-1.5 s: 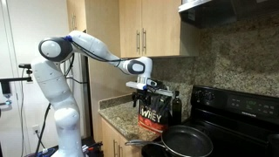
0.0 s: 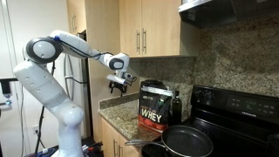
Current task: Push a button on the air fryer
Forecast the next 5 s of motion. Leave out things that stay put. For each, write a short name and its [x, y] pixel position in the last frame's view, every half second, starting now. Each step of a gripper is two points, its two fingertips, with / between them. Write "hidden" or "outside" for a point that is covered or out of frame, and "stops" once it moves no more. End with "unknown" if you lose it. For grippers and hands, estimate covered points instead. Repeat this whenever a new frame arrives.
black robot gripper: [111, 93]/[121, 96] [113, 91]/[122, 95] [121, 89]/[130, 92] [125, 89]/[133, 92] [131, 90]/[138, 93] [137, 90]/[144, 94] [141, 91]/[148, 95] [142, 92]/[148, 95] [144, 93]/[150, 97] stops

